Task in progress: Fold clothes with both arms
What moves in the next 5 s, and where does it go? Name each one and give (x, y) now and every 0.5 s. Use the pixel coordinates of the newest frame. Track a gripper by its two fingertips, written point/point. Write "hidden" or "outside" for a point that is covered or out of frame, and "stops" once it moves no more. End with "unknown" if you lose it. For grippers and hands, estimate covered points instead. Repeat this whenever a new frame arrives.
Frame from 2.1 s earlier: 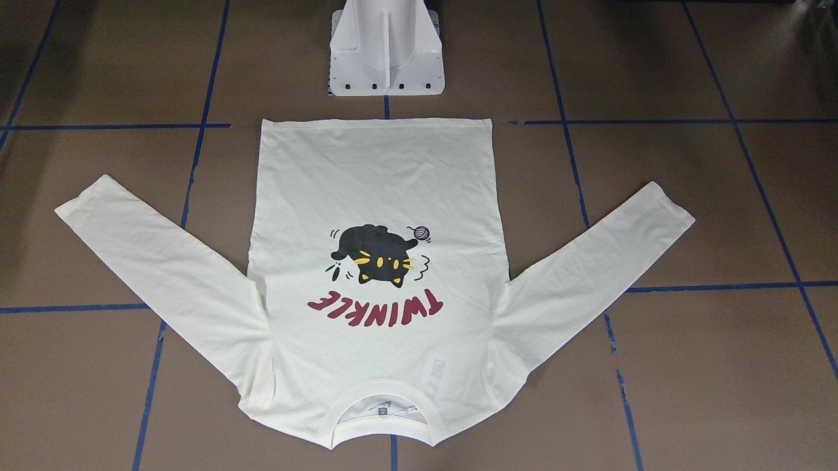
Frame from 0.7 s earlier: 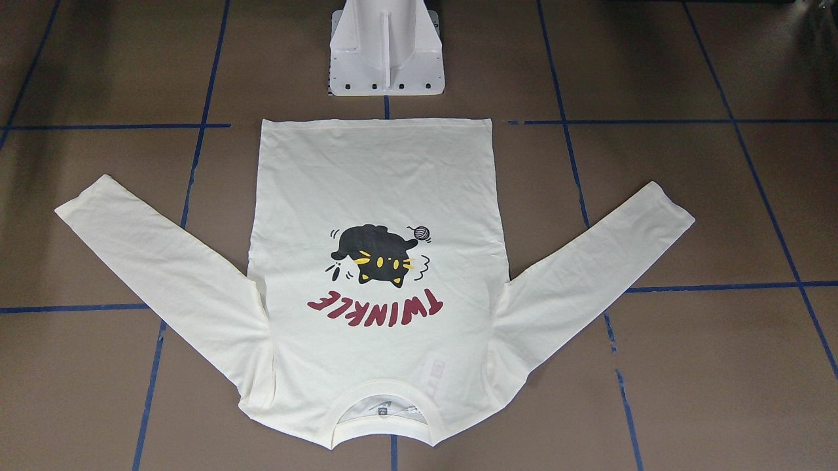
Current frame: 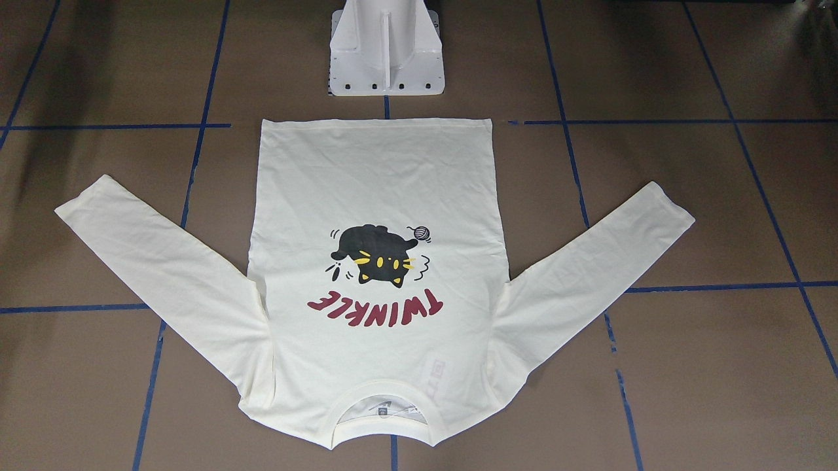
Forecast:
white long-sleeve cat shirt: (377, 283) (377, 283) (377, 283) (378, 283) (380, 284) (383, 285) (387, 285) (394, 285) (402, 285) stops
robot's right gripper: outside (46, 225)/(13, 227) (75, 220)/(48, 223) (78, 215)/(55, 218) (72, 216)/(71, 216) (83, 219)/(82, 219) (129, 249)/(129, 248) (235, 248)/(234, 248) (388, 273)/(387, 273) (468, 287)/(467, 287) (502, 286)/(479, 284)

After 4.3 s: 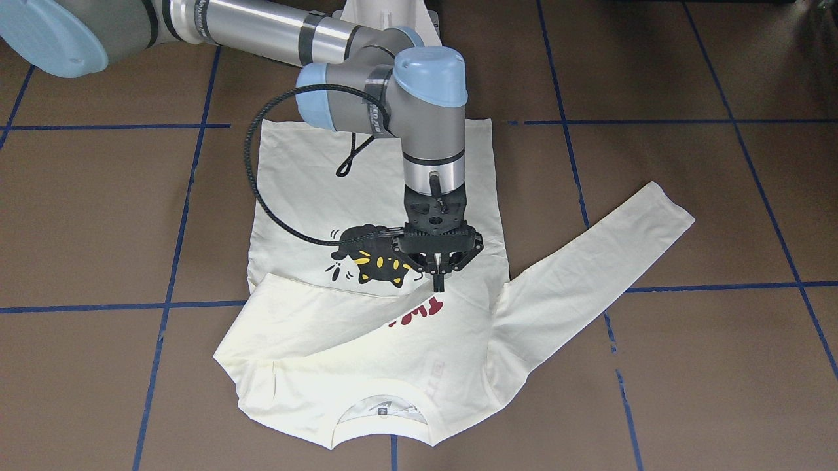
robot's left gripper: outside outside outside outside (803, 243)/(751, 212) (733, 211)/(690, 184) (703, 205)/(663, 181) (685, 203)/(647, 180) (676, 202)/(641, 178) (671, 202)/(645, 185) (655, 195)/(655, 195)
robot's right gripper: (438, 289)/(437, 289) (487, 285)/(485, 285) (513, 292)/(468, 286) (442, 332)/(378, 324) (246, 351)/(173, 359) (47, 329)/outside outside outside stops

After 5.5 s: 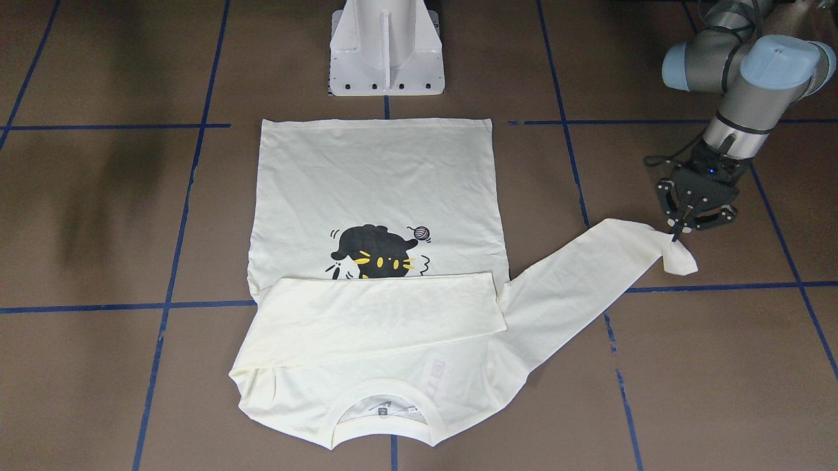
white long-sleeve cat shirt: (409, 287) (396, 285) (384, 284) (378, 282) stops
robot's left gripper: (670, 236)/(670, 235) (633, 287)/(632, 286) (437, 296)/(435, 296) (325, 272)/(324, 271) (316, 277)/(305, 274) (305, 255)/(256, 241) (364, 273)/(311, 252) (516, 314)/(462, 285) (629, 346)/(569, 310) (691, 350)/(628, 311) (699, 348)/(636, 310)
robot's right gripper: outside outside outside outside outside outside (56, 291)/outside (190, 294)/(129, 307) (292, 293)/(233, 302) (349, 298)/(299, 306) (359, 299)/(321, 311)

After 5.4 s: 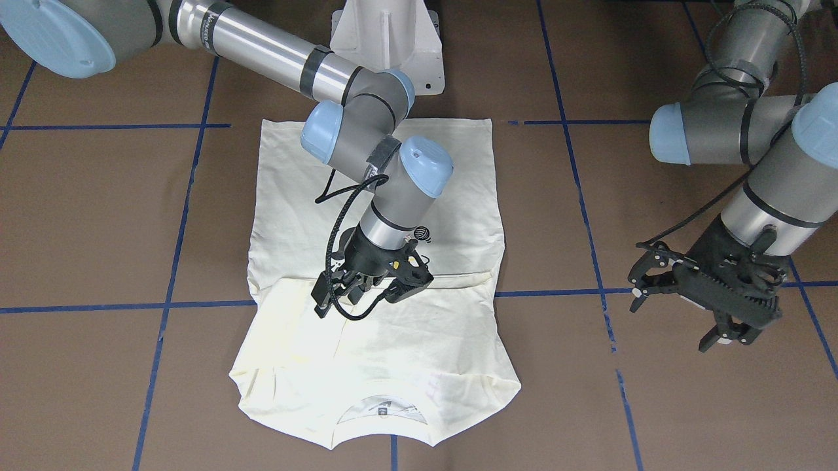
robot's left gripper: (698, 347)/(635, 310) (698, 346)/(636, 310) (699, 346)/(637, 310) (700, 346)/(637, 310) (701, 345)/(638, 310) (700, 345)/(638, 310) (695, 344)/(632, 309) (690, 344)/(628, 309) (690, 344)/(628, 309) (690, 344)/(628, 309) (649, 314)/(590, 285)
robot's right gripper: (351, 301)/(320, 314) (349, 301)/(321, 313) (350, 300)/(324, 311) (344, 306)/(330, 312) (342, 310)/(336, 312) (341, 313)/(341, 313) (296, 320)/(296, 320) (258, 315)/(258, 315) (244, 307)/(243, 307) (281, 289)/(243, 291) (297, 256)/(241, 260)

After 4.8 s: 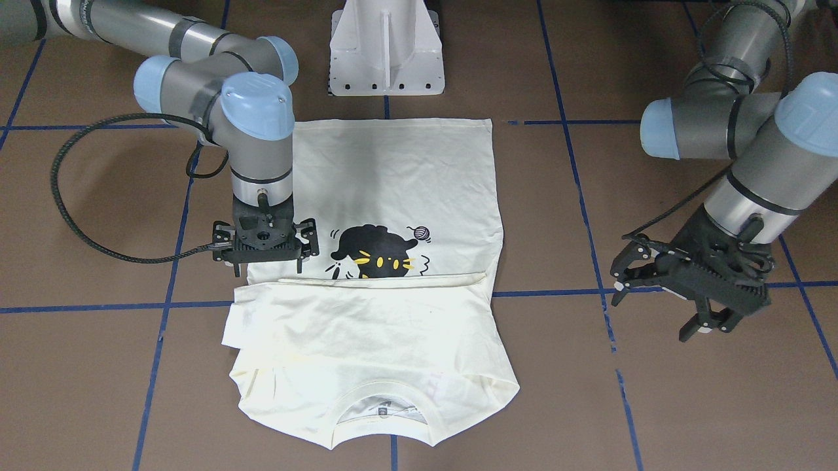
robot's left gripper: (678, 336)/(616, 303) (603, 262)/(550, 240) (526, 193)/(488, 184) (497, 154)/(469, 151) (495, 137)/(472, 134) (496, 129)/(473, 127) (496, 128)/(475, 126) (492, 128)/(478, 127) (490, 128)/(479, 127) (490, 131)/(489, 131) (490, 126)/(490, 126)
robot's right gripper: (297, 270)/(242, 273) (297, 230)/(245, 233) (302, 177)/(264, 175) (289, 145)/(260, 141) (284, 138)/(255, 134) stops

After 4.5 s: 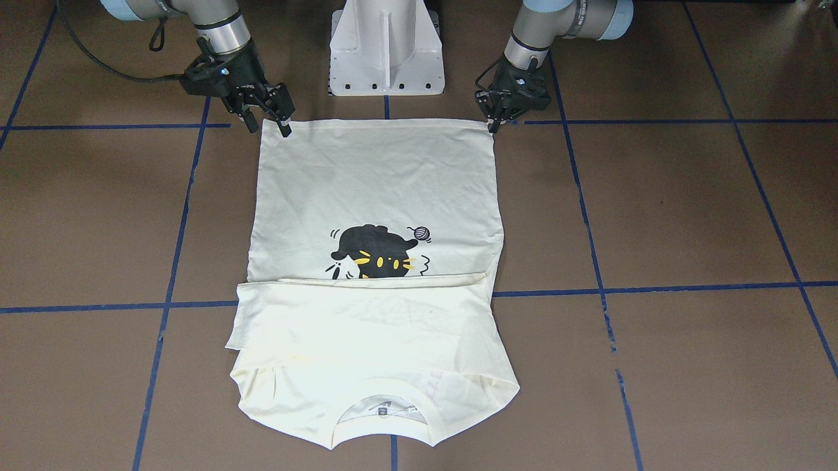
white long-sleeve cat shirt: (375, 281) (375, 281) (375, 281) (375, 281) (375, 281) (377, 267) (380, 243) (384, 225) (386, 255) (388, 282) (389, 291)
robot's left gripper: (491, 131)/(490, 131) (490, 126)/(490, 126) (487, 123)/(486, 123) (488, 124)/(487, 124) (488, 124)/(488, 123) (489, 123)/(488, 123) (491, 77)/(490, 77) (504, 49)/(503, 49) (528, 110)/(527, 109) (538, 187)/(536, 187) (529, 277)/(527, 277)
robot's right gripper: (288, 136)/(257, 132) (286, 133)/(256, 129) (274, 125)/(248, 120) (274, 121)/(257, 118) (274, 122)/(264, 120) (266, 126)/(266, 126) (257, 106)/(257, 106) (251, 51)/(251, 51) (247, 96)/(247, 96) (236, 199)/(236, 199) (247, 300)/(247, 300)

